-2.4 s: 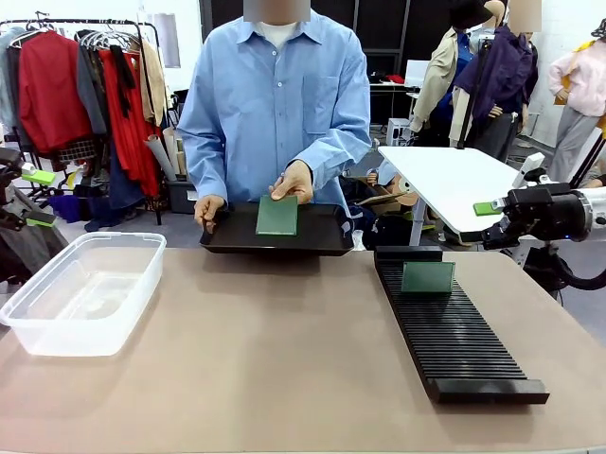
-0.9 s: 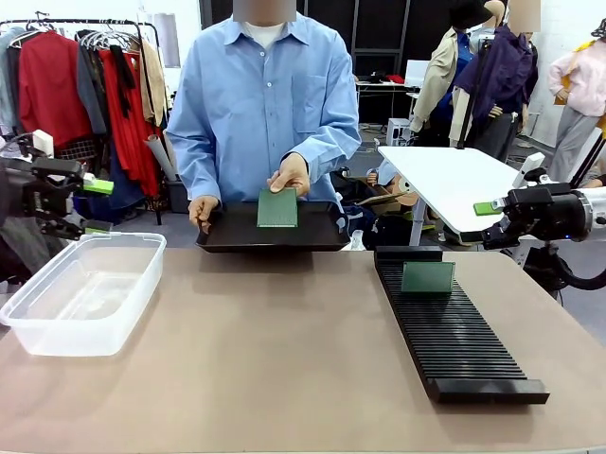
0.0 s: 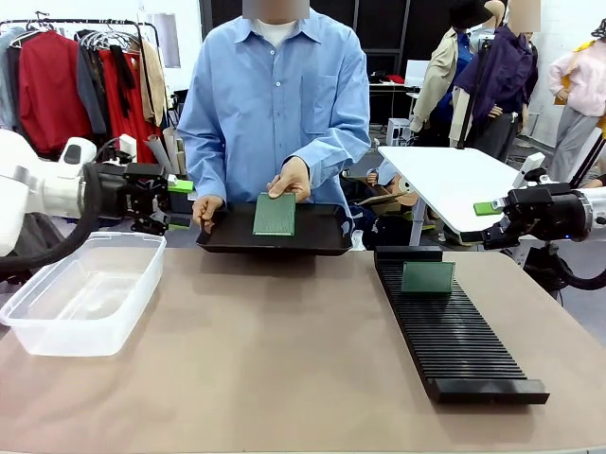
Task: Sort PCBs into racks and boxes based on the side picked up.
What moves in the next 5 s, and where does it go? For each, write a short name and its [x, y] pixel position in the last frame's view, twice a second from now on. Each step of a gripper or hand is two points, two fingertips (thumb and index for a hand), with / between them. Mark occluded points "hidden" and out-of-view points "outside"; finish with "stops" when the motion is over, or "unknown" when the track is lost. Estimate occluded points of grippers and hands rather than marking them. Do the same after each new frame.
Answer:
hand on the right: [271, 196]/[268, 189] [271, 196]/[268, 189] [272, 197]/[269, 190] [272, 198]/[269, 190] [272, 200]/[268, 192] [272, 200]/[269, 193] [272, 199]/[269, 192] [272, 198]/[268, 190] [273, 197]/[268, 190] [275, 195]/[268, 190] [327, 210]/[323, 218]
robot's left gripper: [192, 190]/[190, 222] [218, 194]/[216, 224] [243, 204]/[239, 230] [262, 202]/[260, 226] [273, 205]/[272, 228] [278, 213]/[276, 228] [280, 220]/[280, 223] stops

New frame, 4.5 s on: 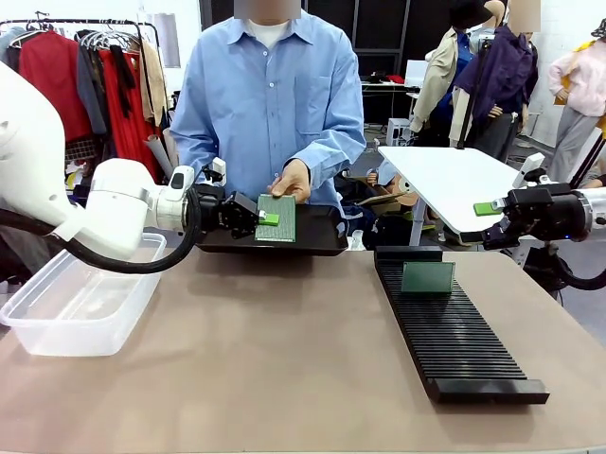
green circuit board: [276, 219] [276, 219] [276, 219] [272, 218] [243, 213] [176, 208] [119, 216] [92, 226] [96, 247] [102, 269] [114, 281]
black tray: [272, 229] [272, 228] [272, 227] [273, 228] [278, 230] [285, 230] [289, 230] stops
hand on the left: [203, 218]/[197, 227] [202, 217]/[197, 226] [202, 217]/[197, 226] [202, 218]/[198, 228] [207, 219]/[203, 229] [214, 216]/[209, 227] [218, 217]/[212, 227] stops
hand on the right: [275, 195]/[268, 190] [327, 210]/[323, 218] [348, 217]/[345, 229] [349, 218]/[346, 230] [356, 221]/[353, 231] [363, 222]/[359, 232] [366, 223]/[362, 234] stops
robot's left gripper: [279, 221]/[279, 222] [279, 222]/[279, 222] [279, 222]/[279, 222] [279, 222]/[279, 222] [251, 215]/[251, 216] [179, 209]/[179, 210] [121, 219]/[121, 220] [94, 231]/[93, 232] [97, 252]/[96, 252] [105, 273]/[104, 273] [116, 285]/[115, 285]

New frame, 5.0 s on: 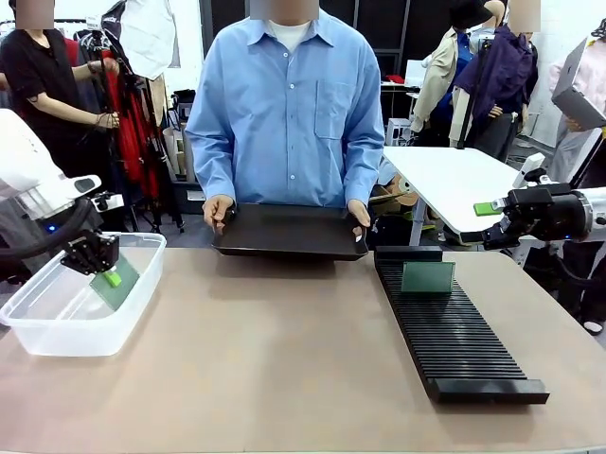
green circuit board: [114, 281] [113, 290] [112, 300] [111, 307] stops
robot's left gripper: [116, 285]/[115, 285] [116, 296]/[115, 297] [117, 295]/[113, 296] [116, 283]/[95, 289] [110, 266]/[74, 272] [111, 267]/[74, 273] [111, 267]/[74, 273] [115, 263]/[80, 270] [117, 226]/[91, 245] [117, 184]/[112, 215] [115, 185]/[115, 221]

